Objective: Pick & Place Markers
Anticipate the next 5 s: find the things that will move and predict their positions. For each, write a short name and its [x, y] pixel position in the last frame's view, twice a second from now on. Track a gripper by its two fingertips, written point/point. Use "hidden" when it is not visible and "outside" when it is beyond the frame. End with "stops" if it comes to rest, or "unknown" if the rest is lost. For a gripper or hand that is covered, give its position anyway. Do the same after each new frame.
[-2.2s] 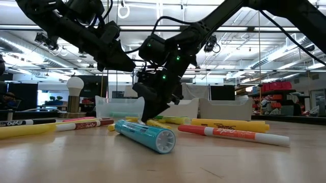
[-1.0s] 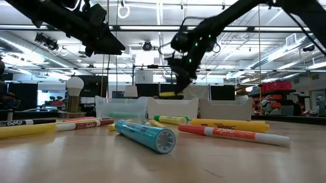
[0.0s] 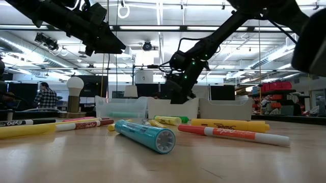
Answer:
red Expo marker: [233, 135] [233, 135] [233, 135] [233, 135] [233, 135] [234, 135] [231, 114] [218, 62] [220, 79] hidden hidden
robot's left gripper: [122, 52]/[125, 48] [122, 52]/[125, 48] [122, 52]/[124, 48] [121, 49]/[123, 45] [120, 46]/[122, 39] [119, 44]/[120, 37] [119, 44]/[120, 37] [120, 53]/[121, 50] [140, 65]/[142, 64] [143, 59]/[146, 58] [145, 51]/[148, 49]
robot's right gripper: [171, 109]/[173, 109] [169, 86]/[171, 87] [164, 51]/[164, 52] [204, 88]/[204, 89] [237, 87]/[225, 99] [223, 104]/[212, 108] [232, 156]/[230, 153] [213, 61]/[213, 61] [218, 81]/[218, 81] [220, 109]/[220, 109] [219, 116]/[220, 115]

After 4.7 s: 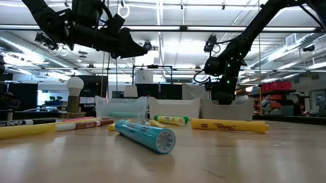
yellow highlighter: hidden hidden hidden hidden hidden hidden hidden hidden [75, 57] [85, 70] [101, 92]
robot's left gripper: [144, 54]/[147, 52] [147, 50]/[149, 47] [148, 41]/[149, 36] [124, 66]/[128, 64] [48, 102]/[49, 96] outside outside outside outside [114, 76]/[115, 76] [123, 103]/[123, 104]
robot's right gripper: [222, 116]/[222, 116] [219, 108]/[221, 107] [200, 68]/[203, 69] [196, 67]/[197, 69] [191, 77]/[192, 78] [189, 73]/[189, 74] [186, 68]/[186, 69] stops

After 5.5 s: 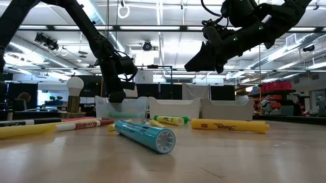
slim yellow marker: [158, 125] [158, 125] [158, 125] [158, 125] [158, 125] [159, 125] [159, 125] [160, 125] [177, 100] [194, 76] [184, 79]
robot's left gripper: [120, 114]/[120, 114] [123, 100]/[125, 102] [141, 74]/[143, 72] [154, 68]/[156, 64] [158, 55]/[159, 49] [160, 22]/[161, 13] [154, 15]/[155, 4] [153, 16]/[153, 5] [152, 13]/[153, 2] [144, 49]/[147, 46] [146, 66]/[149, 63]
robot's right gripper: [185, 68]/[186, 70] [185, 68]/[186, 70] [189, 76]/[190, 77] [190, 76]/[192, 79] [183, 80]/[185, 86] [155, 104]/[161, 108] [155, 115]/[162, 114] [160, 131]/[166, 131] [164, 114]/[165, 114] [197, 76]/[198, 76] [190, 78]/[190, 78]

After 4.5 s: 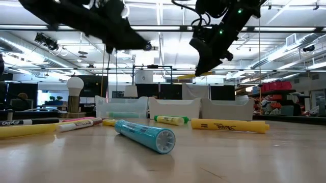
slim yellow marker: [194, 76] [184, 79] [171, 94] hidden hidden hidden hidden hidden hidden hidden hidden
robot's left gripper: [144, 49]/[147, 46] [146, 66]/[149, 63] [148, 56]/[150, 53] [152, 53]/[154, 50] [156, 49]/[158, 45] [143, 55]/[145, 50] [144, 48]/[145, 43] [143, 47]/[144, 41] [143, 48]/[145, 43] [131, 67]/[130, 64] [107, 94]/[111, 90]
robot's right gripper: [197, 76]/[198, 76] [190, 78]/[190, 78] [174, 100]/[174, 100] [177, 108]/[178, 108] [174, 98]/[177, 100] [175, 56]/[177, 58] [200, 76]/[200, 78] [210, 83]/[209, 89] [225, 88]/[218, 92] [189, 76]/[190, 79] [186, 70]/[187, 75]

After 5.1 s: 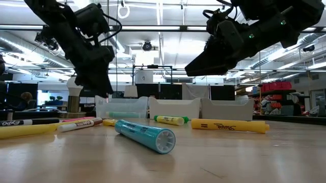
white marker with dark cap: [97, 120] [97, 120] [109, 112] [136, 74] [152, 29] [151, 23] [150, 23] [164, 29] [209, 64] [216, 96] hidden
black Expo marker: [28, 123] [28, 123] [10, 122] hidden hidden hidden hidden hidden hidden hidden hidden
robot's left gripper: [106, 97]/[111, 94] [104, 120]/[109, 120] [119, 116]/[120, 116] [156, 60]/[157, 58] [162, 11]/[162, 9] [161, 7]/[161, 5] [161, 4]/[161, 1] [161, 10]/[161, 2] [162, 35]/[163, 25] [161, 37]/[163, 28] [161, 37]/[163, 29]
robot's right gripper: [186, 70]/[187, 75] [186, 70]/[187, 74] [186, 70]/[187, 74] [190, 41]/[191, 49] [165, 32]/[168, 40] [147, 21]/[151, 30] [146, 23]/[147, 25] [162, 36]/[162, 36] [212, 71]/[212, 71] [222, 109]/[222, 109] [225, 115]/[226, 115]

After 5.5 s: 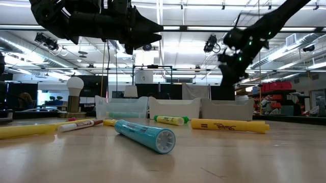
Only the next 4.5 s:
yellow Sharpie highlighter: [230, 126] [230, 126] [230, 126] [228, 125] [220, 121] [206, 102] [192, 83] [183, 72] hidden hidden
black Expo marker: [2, 121] [9, 123] [24, 123] [41, 123] [52, 123] [57, 123] [61, 123] [78, 123] [113, 123] [147, 123]
robot's left gripper: [161, 37]/[163, 29] [161, 37]/[161, 29] [148, 47]/[149, 41] [149, 51]/[150, 46] [150, 49]/[150, 44] [164, 60]/[161, 54] [170, 72]/[169, 71] [165, 73]/[165, 72] [113, 75]/[115, 75] [113, 99]/[114, 99]
robot's right gripper: [220, 91]/[223, 91] [197, 51]/[197, 52] [243, 79]/[242, 80] [254, 132]/[244, 131] [246, 133]/[245, 133] [196, 75]/[196, 76] [191, 75]/[192, 75] [192, 71]/[192, 73] [193, 61]/[195, 64] [191, 58]/[193, 61]

